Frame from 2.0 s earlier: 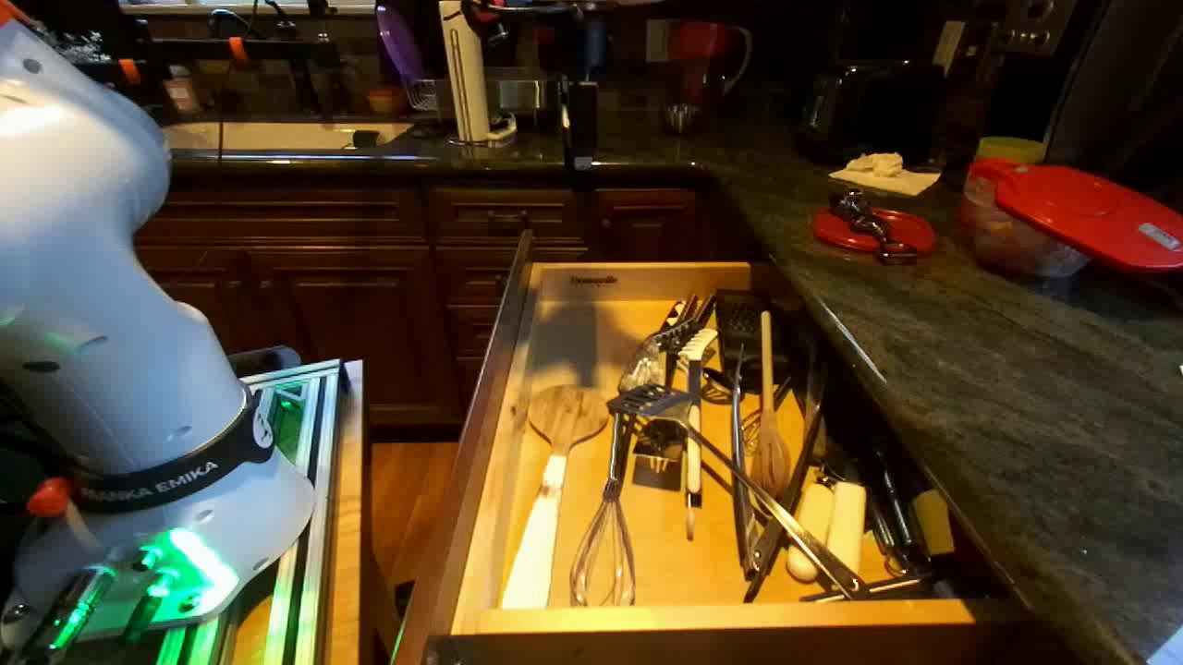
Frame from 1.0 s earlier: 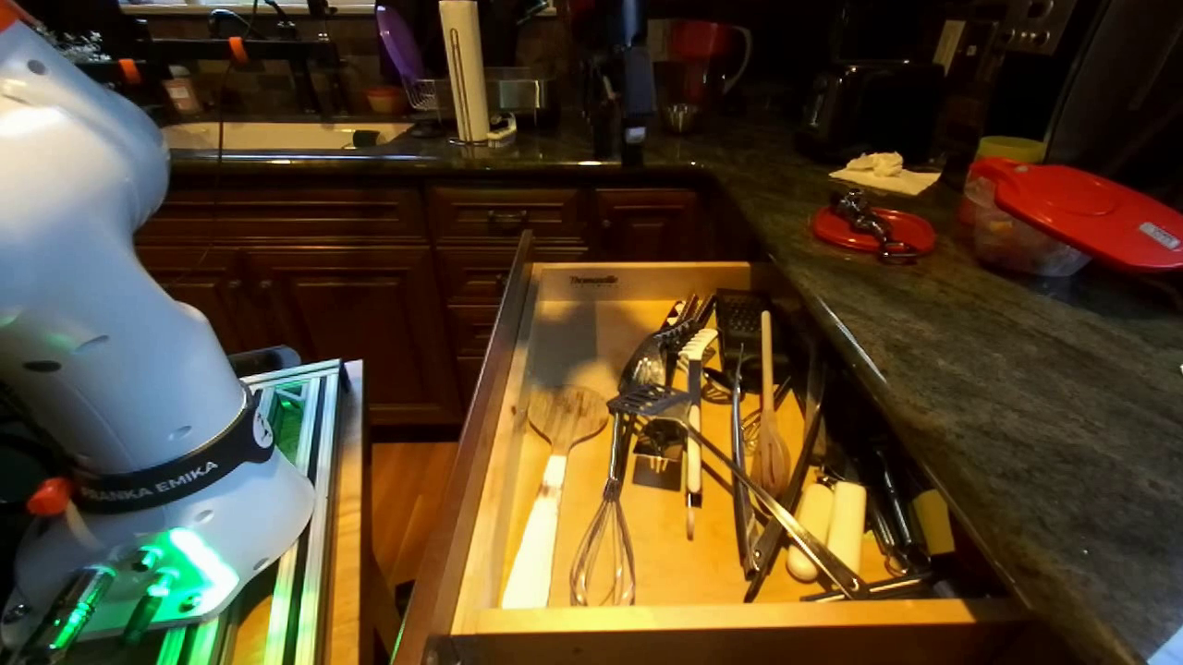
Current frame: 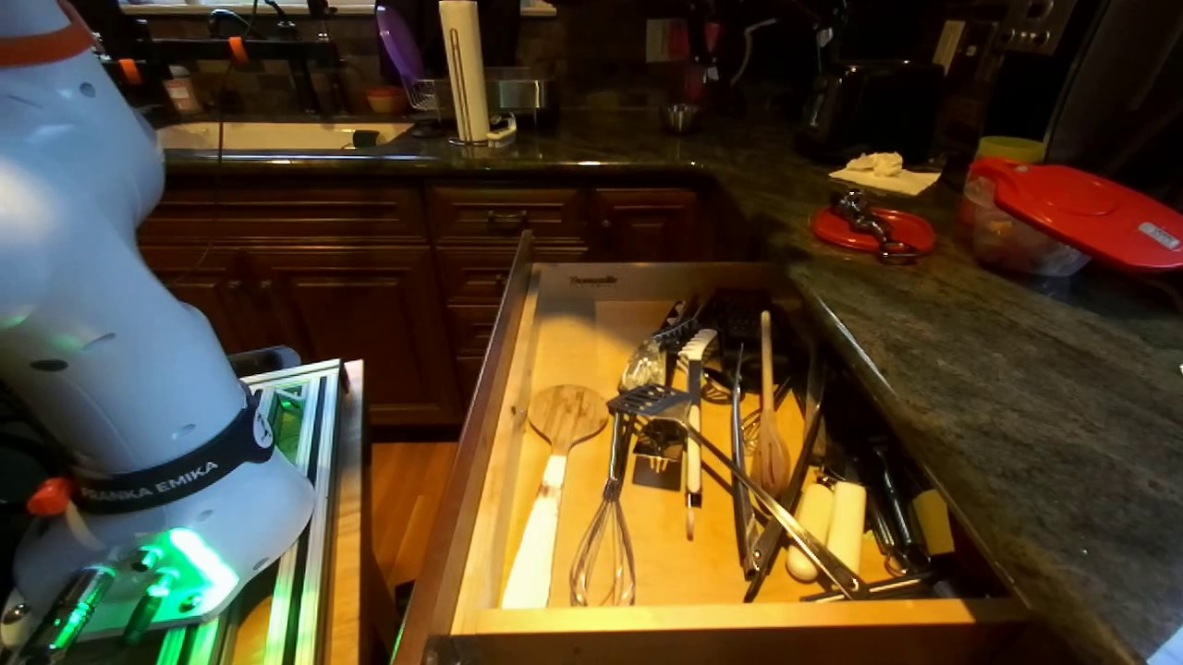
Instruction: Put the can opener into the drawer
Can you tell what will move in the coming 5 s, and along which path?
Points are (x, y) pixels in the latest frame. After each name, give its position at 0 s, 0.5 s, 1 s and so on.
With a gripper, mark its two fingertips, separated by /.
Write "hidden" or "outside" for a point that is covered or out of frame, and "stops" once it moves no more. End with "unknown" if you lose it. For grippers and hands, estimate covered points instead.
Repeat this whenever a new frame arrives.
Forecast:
gripper: (818, 74)/(735, 99) (840, 88)/(758, 107) (838, 86)/(756, 104) (867, 98)/(792, 111) (887, 147)/(821, 157) (878, 184)/(820, 191) (882, 202)/(825, 207) (873, 218)/(830, 221) (861, 214)/(842, 215) (857, 203)/(857, 203) (873, 204)/(846, 207)

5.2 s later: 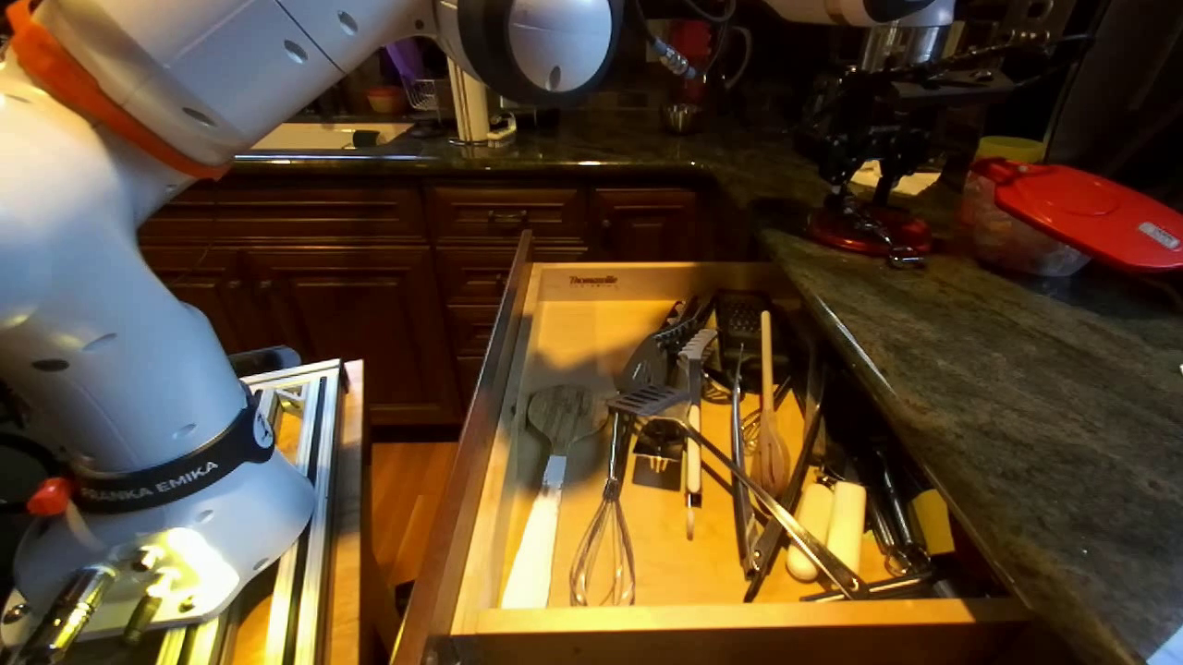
metal can opener: (878, 231) (878, 231) (876, 232) (876, 228) (879, 218) (885, 211) (892, 214) (888, 225) (852, 218) (811, 209) (709, 202)
gripper: (877, 205)/(837, 210) (885, 215)/(829, 221) (881, 226)/(831, 231) (865, 226)/(846, 228) (860, 224)/(851, 225) (862, 211)/(853, 212) (863, 223)/(854, 224) (858, 234)/(850, 236) (849, 227)/(840, 229) (803, 216)/(792, 217) (705, 211)/(693, 211)

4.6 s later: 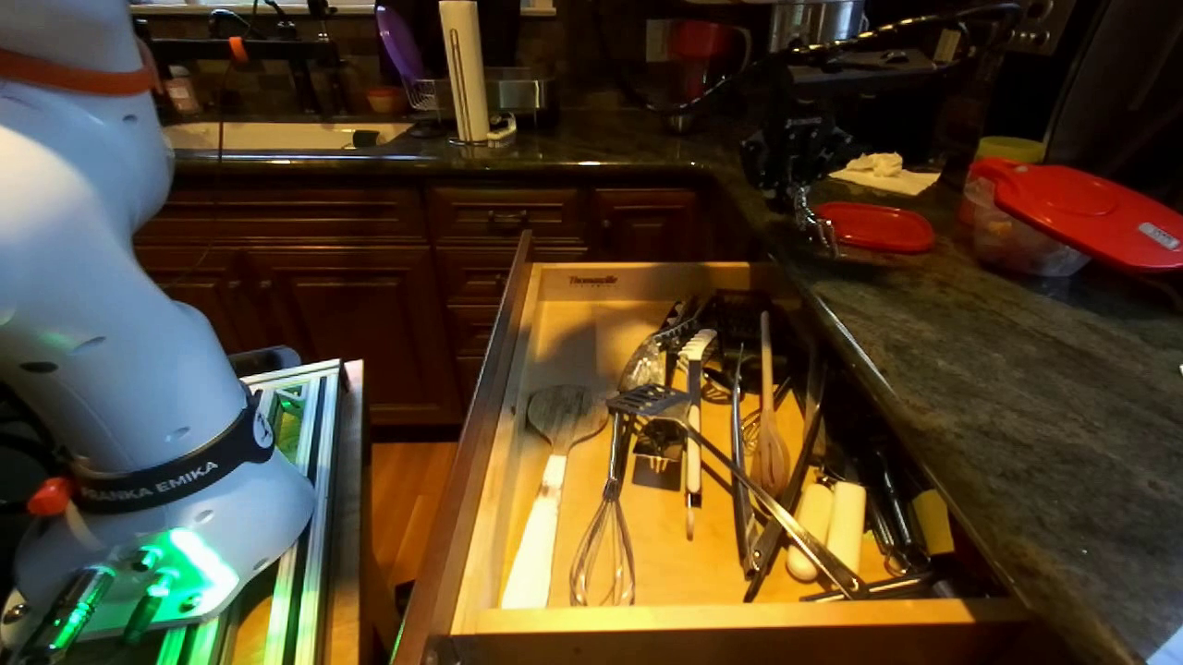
metal can opener: (802, 207) (691, 201) (662, 203) (643, 221) (625, 239) (613, 265) (615, 291) (624, 309) (634, 327) (642, 334) (649, 332)
gripper: (789, 213)/(778, 214) (683, 211)/(671, 211) (666, 213)/(654, 213) (652, 219)/(642, 219) (623, 241)/(613, 239) (608, 268)/(600, 264) (616, 292)/(609, 287) (622, 301)/(615, 296) (635, 316)/(628, 311) (650, 323)/(631, 312) (666, 323)/(634, 307)

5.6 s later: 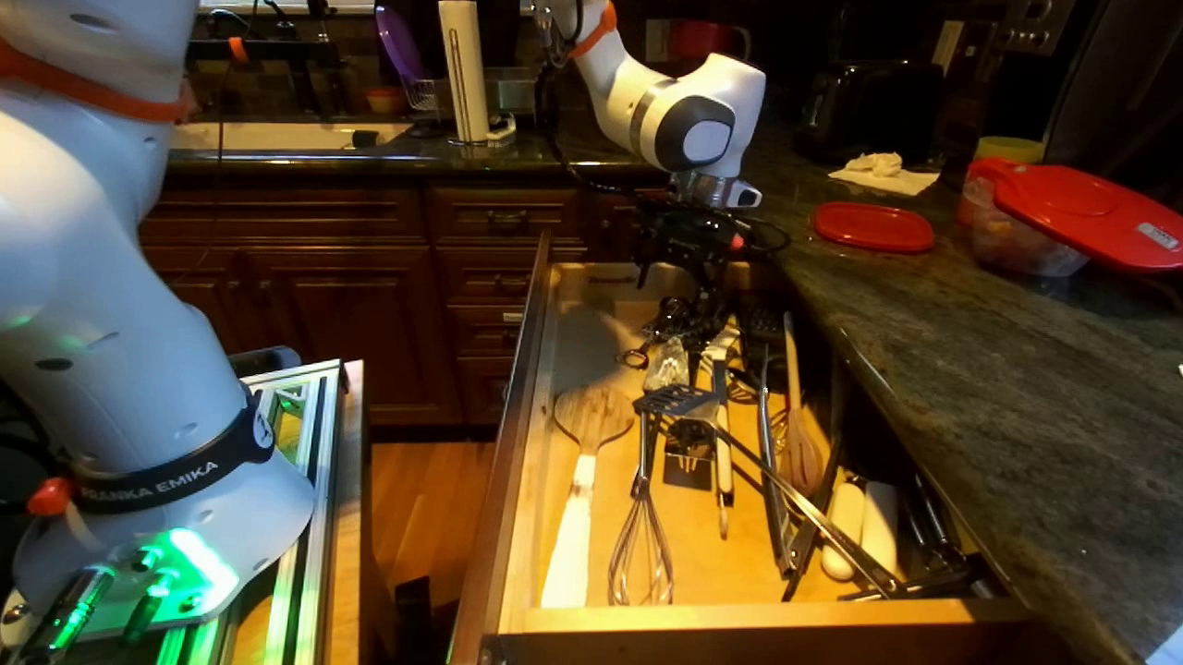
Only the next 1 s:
gripper: (691, 305)/(642, 287) (665, 286)/(616, 266) (620, 275)/(582, 241)

